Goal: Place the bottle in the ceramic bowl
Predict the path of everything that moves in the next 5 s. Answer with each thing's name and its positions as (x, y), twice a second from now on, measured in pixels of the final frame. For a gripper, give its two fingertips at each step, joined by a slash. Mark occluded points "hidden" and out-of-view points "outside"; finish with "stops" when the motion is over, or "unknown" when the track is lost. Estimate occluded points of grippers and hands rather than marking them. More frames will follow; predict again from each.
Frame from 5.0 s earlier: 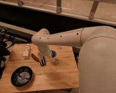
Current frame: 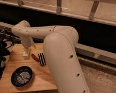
robot's right gripper: (27, 56)/(35, 49) (27, 56)/(34, 49) (26, 56)/(33, 49) (26, 56)/(32, 49) (25, 57)/(31, 49) (24, 57)/(30, 49) (24, 58)/(30, 50) (23, 59)/(29, 51) (22, 56)/(29, 49) (21, 52)/(31, 47) (21, 53)/(30, 48)

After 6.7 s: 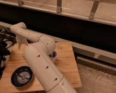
small white bottle: (27, 52) (27, 52) (26, 52) (26, 52) (26, 52) (26, 52) (26, 52) (26, 52) (25, 52) (24, 52) (23, 51)
robot's right gripper: (19, 50)/(28, 47) (24, 51)/(33, 48) (24, 53)/(33, 51) (23, 54)/(32, 51) (21, 55)/(30, 52) (21, 57)/(30, 54) (24, 56)/(26, 55) (24, 54)/(26, 54) (24, 52)/(25, 52) stops

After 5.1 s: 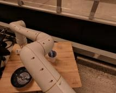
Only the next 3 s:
robot's right gripper: (24, 52)/(25, 51) (19, 53)/(26, 49) (16, 53)/(27, 47) (17, 53)/(24, 49) (18, 54)/(30, 50) (21, 53)/(32, 51) (22, 52)/(33, 52)

